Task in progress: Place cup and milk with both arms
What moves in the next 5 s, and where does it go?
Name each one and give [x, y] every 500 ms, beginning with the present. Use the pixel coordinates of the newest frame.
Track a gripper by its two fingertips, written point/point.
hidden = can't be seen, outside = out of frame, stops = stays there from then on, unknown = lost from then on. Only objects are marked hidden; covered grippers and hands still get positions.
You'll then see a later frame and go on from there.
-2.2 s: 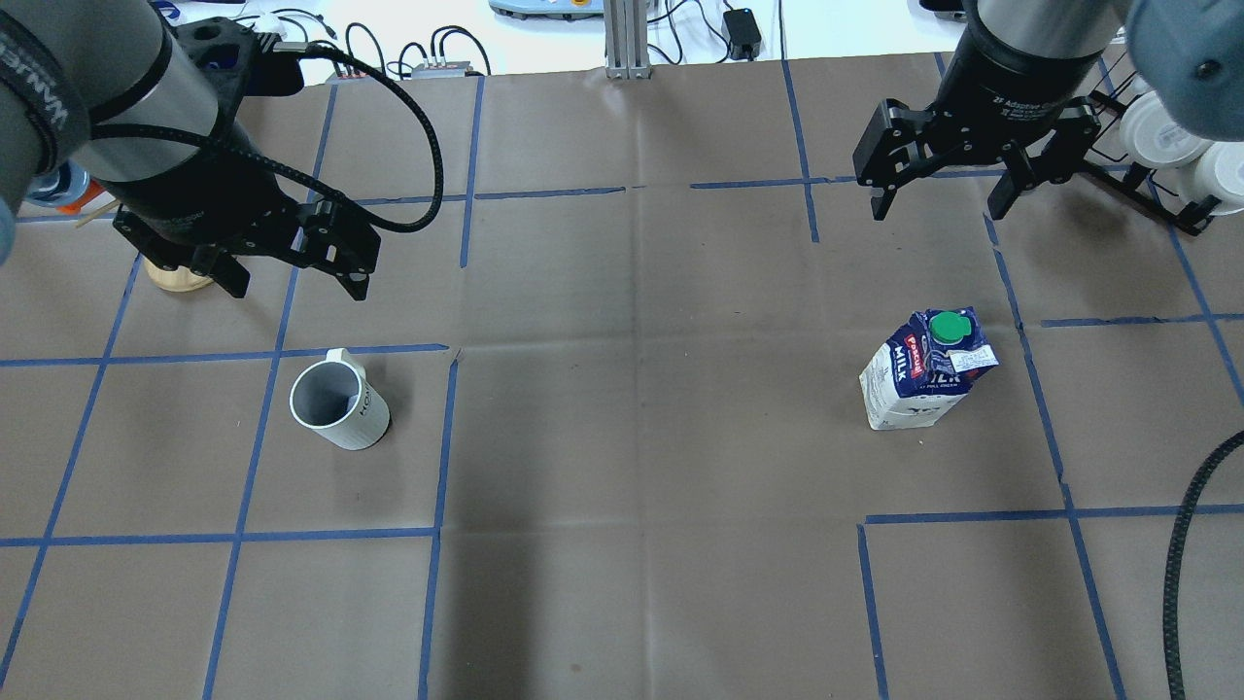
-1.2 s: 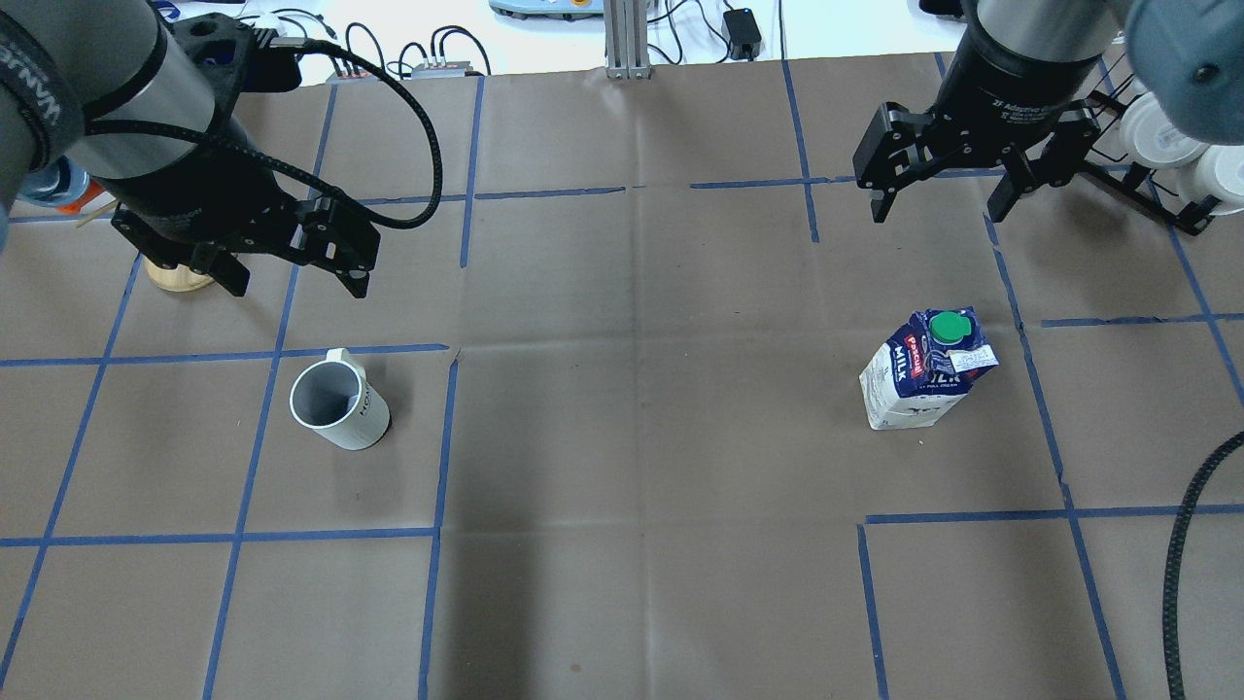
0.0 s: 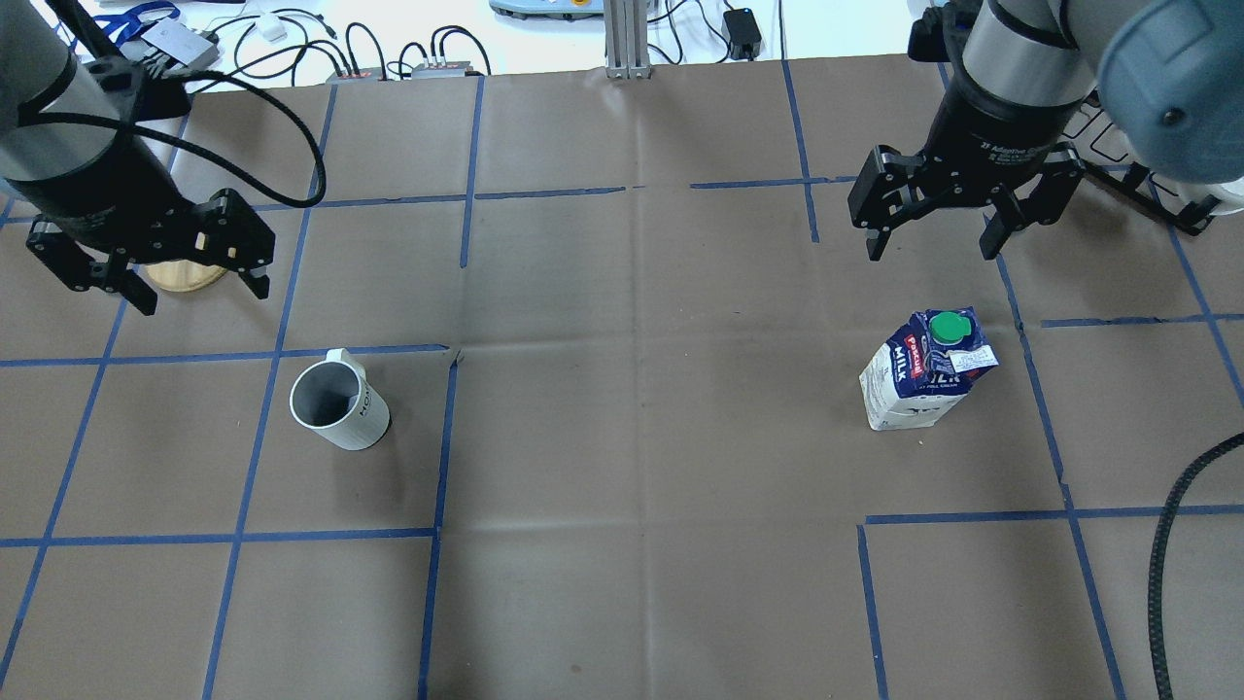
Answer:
white mug: [340, 401] [340, 401] [340, 401] [340, 401] [340, 401] [341, 399] [360, 318] [457, 253] [571, 211] [584, 213] [591, 216]
robot's left gripper: [161, 304]/[265, 290] [189, 352]/[276, 341] [231, 391]/[310, 382] [246, 400]/[322, 390] [271, 413]/[339, 401] [301, 417]/[330, 412] [323, 341]/[325, 340] [435, 243]/[438, 243] [542, 213]/[545, 213] [563, 217]/[567, 217] [549, 215]/[580, 214]

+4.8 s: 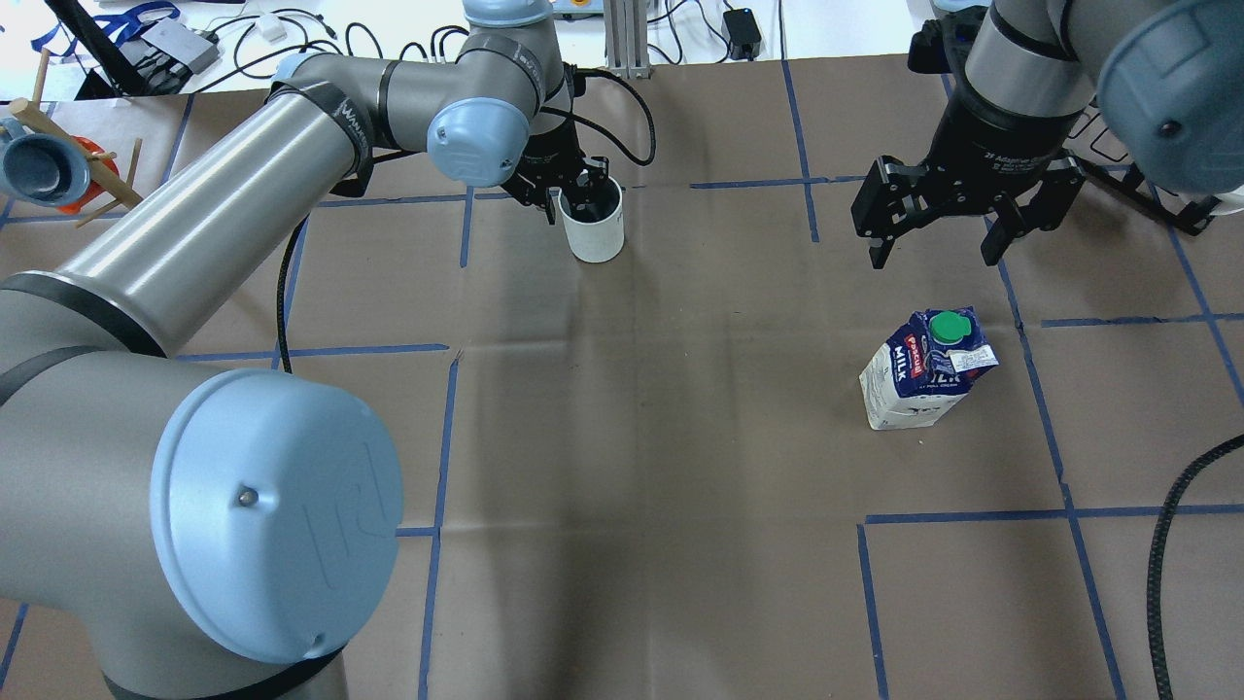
blue and white milk carton: [923, 371] [923, 371] [923, 371] [923, 371] [923, 371] [926, 367] [940, 324] [872, 240] [745, 185] [667, 189] [658, 197]
robot's left gripper: [558, 219]/[574, 219] [520, 197]/[587, 195] [411, 163]/[498, 167] [279, 167]/[394, 176] [227, 206]/[354, 220] [223, 234]/[350, 244] [224, 244]/[351, 254] [220, 271]/[349, 279] [220, 278]/[348, 285] stops
robot's right gripper: [881, 259]/[984, 257] [923, 251]/[1024, 242] [939, 284]/[1034, 277] [910, 327]/[998, 319] [895, 357]/[977, 350] [912, 343]/[972, 337] [931, 293]/[981, 288] [883, 203]/[933, 199] [723, 135]/[768, 132] [647, 154]/[688, 152] [640, 162]/[684, 160]

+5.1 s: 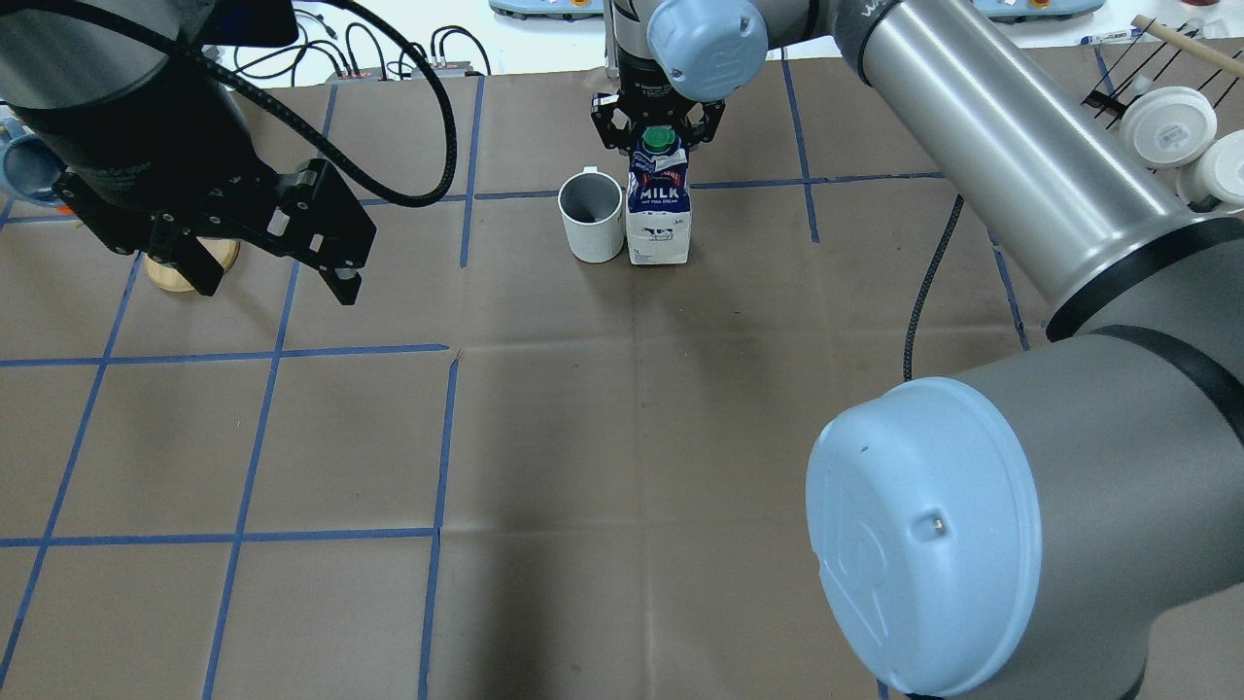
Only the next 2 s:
robot's right gripper: [641, 163]/[685, 160] [640, 145]/[713, 141] [682, 150]/[766, 143] [816, 211]/[914, 203] [866, 243]/[970, 238]

